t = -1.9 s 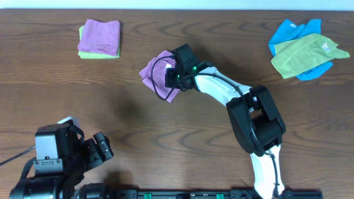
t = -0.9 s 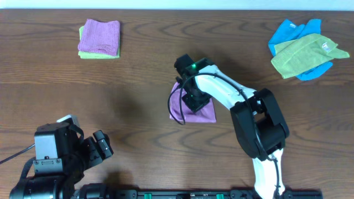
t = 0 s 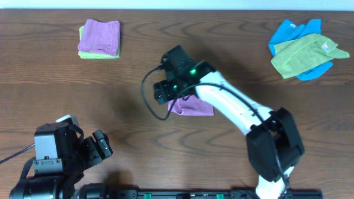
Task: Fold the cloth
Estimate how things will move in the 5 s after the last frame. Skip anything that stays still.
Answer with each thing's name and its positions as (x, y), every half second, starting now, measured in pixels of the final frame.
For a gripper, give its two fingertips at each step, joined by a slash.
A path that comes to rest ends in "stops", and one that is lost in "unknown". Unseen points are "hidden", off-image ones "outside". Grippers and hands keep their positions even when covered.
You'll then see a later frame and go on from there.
robot's right gripper: (156, 97)/(175, 91) (173, 87)/(191, 85) (166, 92)/(183, 90) (173, 93)/(180, 92) (175, 90)/(175, 90) (175, 90)/(175, 90) (180, 85)/(180, 85) (174, 72)/(177, 72) (166, 79)/(190, 77) (169, 100)/(189, 86) (173, 101)/(181, 88)

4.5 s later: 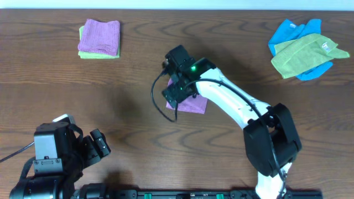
robot's left gripper: (74, 149)/(103, 136) (74, 150)/(103, 136) (74, 150)/(103, 136) (73, 148)/(102, 135) (75, 148)/(104, 135) (97, 162)/(124, 151) (136, 149)/(162, 149) (165, 142)/(192, 146) (176, 128)/(200, 119) (188, 111)/(208, 99) (187, 112)/(208, 99)
robot's right gripper: (169, 100)/(189, 86) (173, 101)/(181, 88) (173, 101)/(178, 93) (179, 103)/(179, 103) (171, 117)/(186, 98) (213, 79)/(242, 67) (264, 150)/(299, 147) (267, 148)/(300, 148) (265, 141)/(299, 142) (264, 145)/(297, 147) (264, 146)/(297, 147)

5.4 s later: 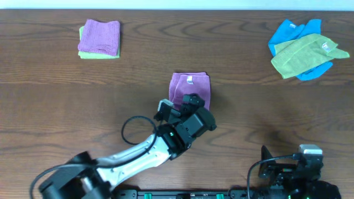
purple cloth with white tag: (190, 93) (190, 93) (190, 92) (192, 87) (191, 86) (160, 75) (112, 31) (95, 7) (97, 14) (96, 17) (96, 21)
robot's left gripper: (188, 116)/(196, 95) (185, 124)/(193, 103) (186, 116)/(191, 95) (186, 104)/(189, 86) (185, 99)/(185, 98) (157, 71)/(157, 70) (111, 26)/(111, 26) outside (93, 2)/(93, 2) (91, 5)/(91, 5) (94, 13)/(94, 12)

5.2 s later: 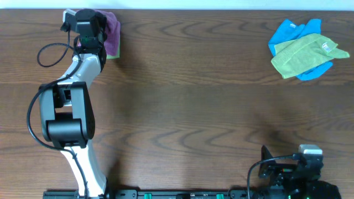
purple cloth with white tag: (97, 25) (99, 29) (100, 32) (100, 34) stops
robot's left gripper: (95, 14)/(95, 14) (101, 31)/(101, 30) (98, 34)/(98, 34) (97, 44)/(97, 43) (95, 57)/(97, 34) (85, 84)/(97, 59) (56, 67)/(75, 42) (90, 41)/(102, 16) (84, 41)/(91, 15) (83, 44)/(92, 19) (83, 39)/(99, 20)

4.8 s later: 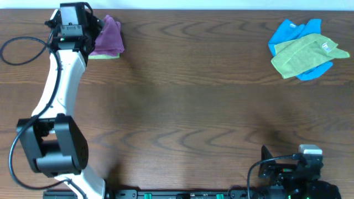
robot's left gripper: (79, 43)/(93, 21) (83, 55)/(104, 40) (68, 44)/(93, 34) (61, 27)/(88, 21) (72, 30)/(95, 24) (81, 35)/(103, 30) (71, 42)/(93, 36) (61, 23)/(85, 17) (78, 40)/(100, 35) (61, 44)/(84, 39) (49, 28)/(72, 22)

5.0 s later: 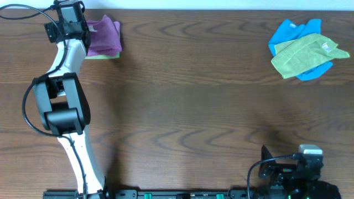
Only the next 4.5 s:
robot's left gripper: (49, 28)/(72, 22) (70, 33)/(93, 29) (48, 40)/(71, 33) (56, 25)/(80, 18) (75, 29)/(106, 30) (70, 79)/(106, 81) (91, 132)/(119, 134) (91, 144)/(119, 144) stops

